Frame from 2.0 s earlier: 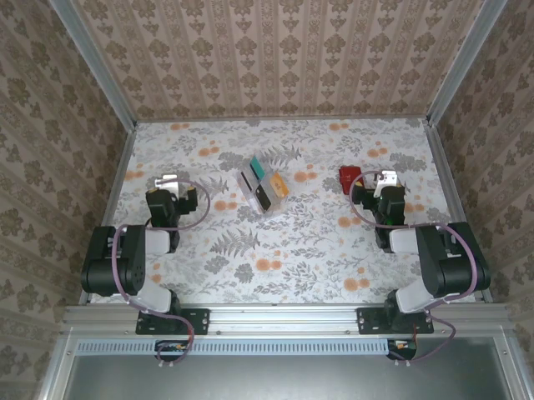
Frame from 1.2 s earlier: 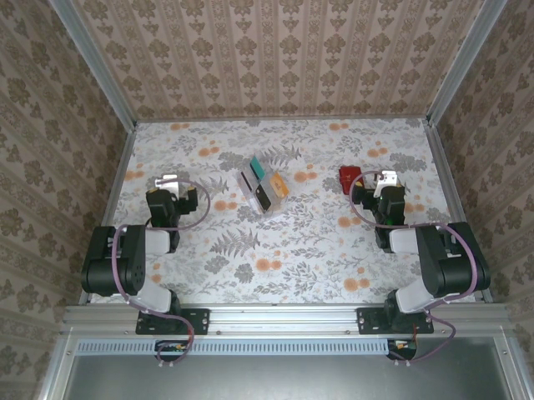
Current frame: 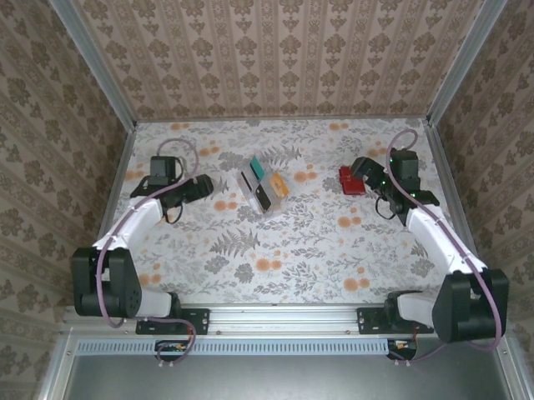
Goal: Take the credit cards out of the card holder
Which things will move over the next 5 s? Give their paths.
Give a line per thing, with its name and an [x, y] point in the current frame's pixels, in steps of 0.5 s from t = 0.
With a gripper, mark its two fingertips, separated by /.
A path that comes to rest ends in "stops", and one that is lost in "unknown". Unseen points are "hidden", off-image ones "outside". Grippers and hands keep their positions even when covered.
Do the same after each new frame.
red card holder: [351, 180] [351, 180] [351, 180] [351, 180] [348, 184] [340, 196] [331, 209] [321, 225] [306, 231] [288, 236] [286, 234]
clear card stand with cards: [262, 187] [262, 187] [266, 183] [270, 179] stops
robot's left gripper: [184, 194]/[208, 186] [235, 220]/[243, 217] [253, 224]/[254, 224] [264, 211]/[265, 211] [265, 205]/[273, 202] [250, 203]/[264, 198] [237, 209]/[254, 201] [247, 216]/[266, 207] [263, 223]/[278, 215] [262, 231]/[276, 224] [268, 234]/[279, 228]
robot's right gripper: [357, 166]/[380, 181] [314, 186]/[335, 200] [314, 182]/[336, 196] [322, 185]/[345, 198] [341, 175]/[363, 183] [335, 182]/[354, 186] [309, 222]/[328, 226] [323, 217]/[336, 222] [313, 224]/[322, 228] [292, 229]/[300, 233] [291, 229]/[299, 233]

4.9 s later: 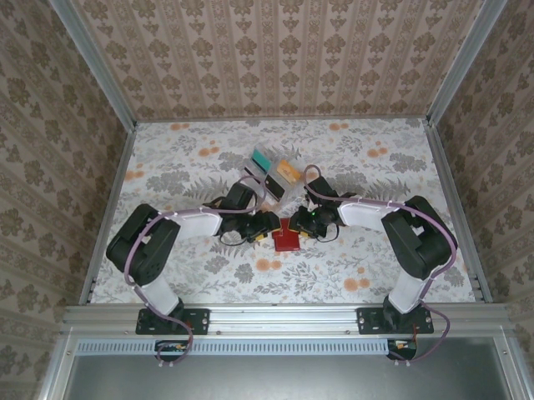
red card holder: [286, 234] [284, 235] [277, 233] [236, 231] [240, 236] [243, 236] [244, 237] [252, 237] [264, 240] stops
robot's left gripper: [267, 235]/[279, 228] [272, 233]/[280, 229] [269, 229]/[271, 228] [233, 218]/[238, 219] [235, 224]/[250, 229] [222, 222]/[243, 219] [227, 234]/[240, 228] [240, 237]/[248, 233] [250, 240]/[257, 235] [251, 239]/[259, 234] [258, 236]/[262, 234]
robot's right gripper: [291, 229]/[299, 233] [288, 229]/[296, 233] [286, 223]/[301, 228] [294, 210]/[313, 215] [310, 211]/[329, 217] [297, 217]/[317, 219] [272, 227]/[292, 226] [273, 227]/[293, 225] [274, 235]/[289, 234] stops

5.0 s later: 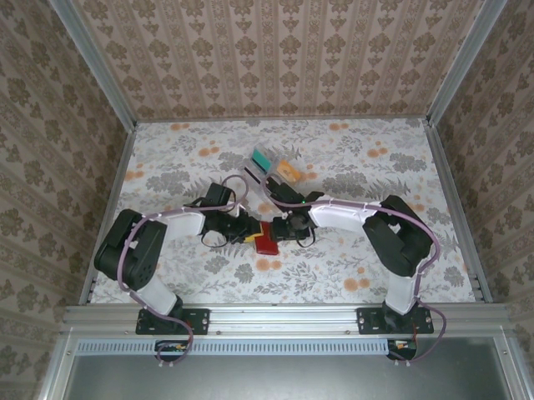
red card holder: [266, 238] [267, 237] [267, 237] [267, 237] [266, 237] [266, 237] [264, 237] [260, 235] [258, 229] [263, 228] [273, 227]
robot's left gripper: [259, 236]/[262, 234] [260, 233]/[262, 232] [260, 233]/[262, 232] [260, 234]/[261, 233] [259, 233]/[260, 232] [258, 234]/[260, 233] [253, 237]/[260, 232] [222, 216]/[243, 207] [203, 207]/[228, 195] [210, 211]/[234, 200] [237, 217]/[258, 210]
robot's right gripper: [276, 237]/[289, 236] [269, 225]/[281, 227] [268, 234]/[277, 236] [268, 235]/[276, 236] [272, 233]/[278, 233] [286, 232]/[291, 232] [279, 233]/[286, 233] [275, 226]/[276, 226] [266, 215]/[267, 215] [282, 216]/[283, 216] [305, 217]/[306, 218]

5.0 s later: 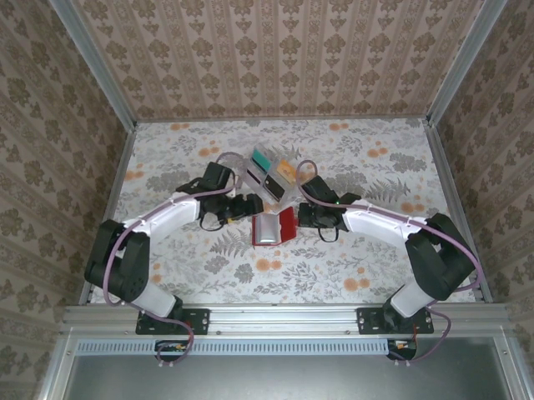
robot's left gripper: [239, 217]/[260, 210] [274, 218]/[280, 216] [285, 225]/[286, 225] [285, 226]/[286, 226] [258, 224]/[267, 221] [257, 230]/[268, 227] [265, 229]/[275, 225] [282, 227]/[290, 224] [291, 225]/[298, 223] [293, 230]/[296, 229] [287, 233]/[296, 231]
robot's right gripper: [305, 217]/[306, 217] [307, 219]/[311, 219] [306, 211]/[314, 212] [294, 222]/[295, 222] [296, 231]/[298, 232] [296, 231]/[297, 232] [296, 231]/[297, 232] [301, 228]/[304, 230] [306, 223]/[310, 225] [302, 226]/[304, 227] [300, 228]/[303, 229]

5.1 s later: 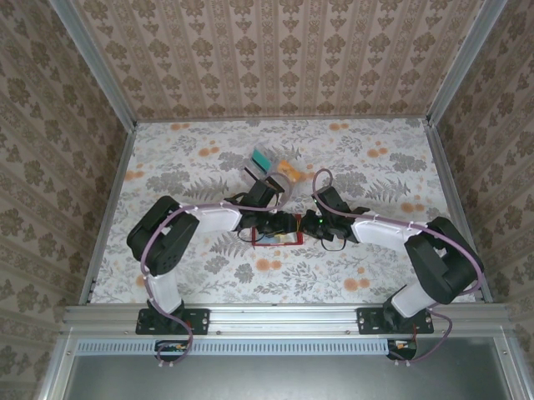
robot's left gripper: [286, 233]/[296, 230] [287, 234]/[294, 233] [287, 236]/[289, 236] [256, 229]/[270, 225] [257, 234]/[270, 230] [261, 235]/[272, 231] [270, 229]/[279, 226] [285, 232]/[295, 229] [277, 225]/[285, 223] [257, 229]/[268, 225] [257, 235]/[267, 231]

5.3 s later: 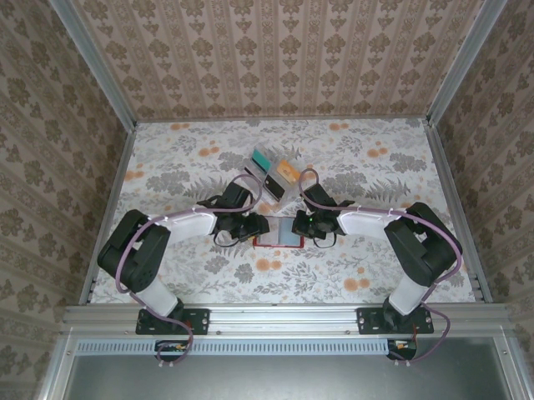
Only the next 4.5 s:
robot's left gripper: [257, 235]/[266, 231] [260, 233]/[268, 230] [257, 234]/[267, 231] [259, 234]/[266, 232] [265, 232]/[271, 230] [276, 232]/[284, 230] [277, 228]/[286, 225] [275, 230]/[281, 228] stops
robot's right gripper: [295, 230]/[297, 231] [295, 230]/[297, 231] [295, 230]/[297, 231] [295, 229]/[297, 230] [294, 229]/[296, 230] [296, 223]/[300, 224] [302, 221]/[308, 223] [295, 228]/[299, 229] [292, 230]/[296, 231] [291, 230]/[295, 232]

